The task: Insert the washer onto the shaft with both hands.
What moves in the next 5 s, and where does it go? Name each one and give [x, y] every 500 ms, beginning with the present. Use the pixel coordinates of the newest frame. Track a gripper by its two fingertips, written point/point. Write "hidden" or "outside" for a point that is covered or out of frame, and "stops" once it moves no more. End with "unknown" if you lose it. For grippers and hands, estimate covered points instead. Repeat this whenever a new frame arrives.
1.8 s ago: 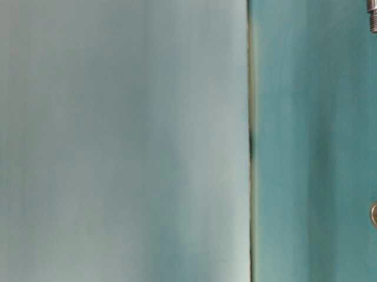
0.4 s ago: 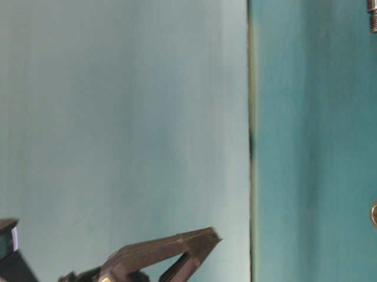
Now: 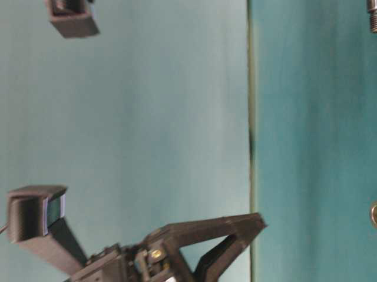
left gripper: [263, 221]/[260, 217] [292, 227]/[282, 219] [356, 235]/[319, 221] [369, 232]/[345, 219] [376, 228]/[363, 216] [376, 221]/[368, 213] [376, 217]/[369, 210] [376, 217]/[369, 210] [376, 217]/[369, 210] [376, 217]/[370, 210] [376, 216]/[373, 209]
right gripper: outside [312, 0]/[296, 0] [335, 0]/[311, 5] [359, 0]/[334, 2] [375, 0]/[353, 1] [376, 0]/[360, 0] stops

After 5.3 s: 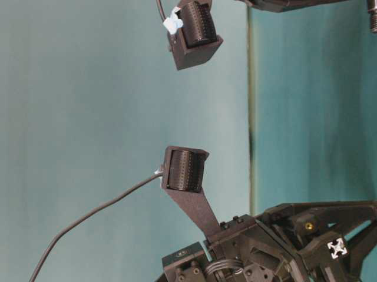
threaded steel shaft: [373, 8] [373, 8] [373, 8] [373, 8] [373, 8] [373, 8] [371, 9] [349, 14] [318, 22] [303, 28] [293, 35]
silver ring washer: hidden hidden hidden hidden hidden hidden hidden hidden [328, 197] [278, 174] [249, 159]
left gripper: [376, 213]/[376, 209] [376, 211]/[376, 208] [376, 211]/[376, 207] [376, 211]/[376, 207] [376, 211]/[376, 207] [376, 211]/[376, 207] [376, 213]/[376, 209] [368, 211]/[366, 207] [334, 194]/[328, 190] [282, 170]/[276, 167] [254, 154]/[247, 151]
right gripper: [376, 0]/[364, 0] [375, 0]/[369, 0] [375, 0]/[369, 0] [375, 0]/[369, 0] [375, 0]/[369, 0] [375, 0]/[369, 0] [375, 0]/[369, 0] [359, 0]/[352, 2] [332, 3]/[325, 8] [321, 9]/[313, 14] [314, 16]/[305, 21]

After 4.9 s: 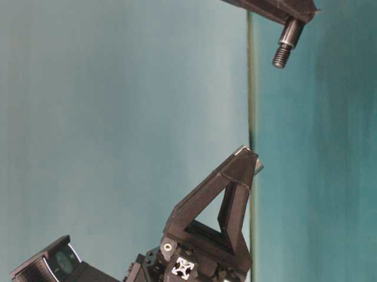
threaded steel shaft: [292, 33] [296, 40] [311, 47] [306, 53] [300, 58] [297, 64] [296, 68] [291, 74] [292, 79] [294, 78] [296, 80]
silver ring washer: [249, 160] [252, 157] [261, 135] [266, 121] [271, 107] [276, 97] [279, 92] [284, 87] [292, 84] stops
left gripper: [253, 155]/[246, 152] [257, 151]/[250, 149] [266, 129]/[259, 127] [270, 113]/[264, 113] [273, 97]/[268, 99] [278, 85]/[273, 88] [281, 80]/[277, 84] [286, 76]/[282, 79] [294, 72]/[289, 75] [297, 70]/[292, 73] [289, 62]/[286, 73]
right gripper: [313, 14]/[305, 19] [316, 24]/[307, 27] [334, 33]/[322, 36] [327, 41]/[316, 43] [320, 48]/[309, 50] [316, 56]/[305, 57] [314, 61]/[303, 61] [309, 68]/[298, 68] [311, 72]/[301, 71] stops

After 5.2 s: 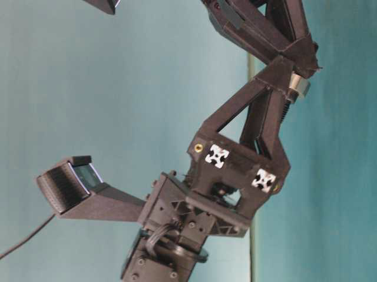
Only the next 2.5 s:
left gripper: [285, 59]/[282, 73] [285, 136]/[271, 137] [286, 232]/[263, 217] [290, 264]/[267, 244] [293, 270]/[270, 248] [293, 270]/[270, 248]

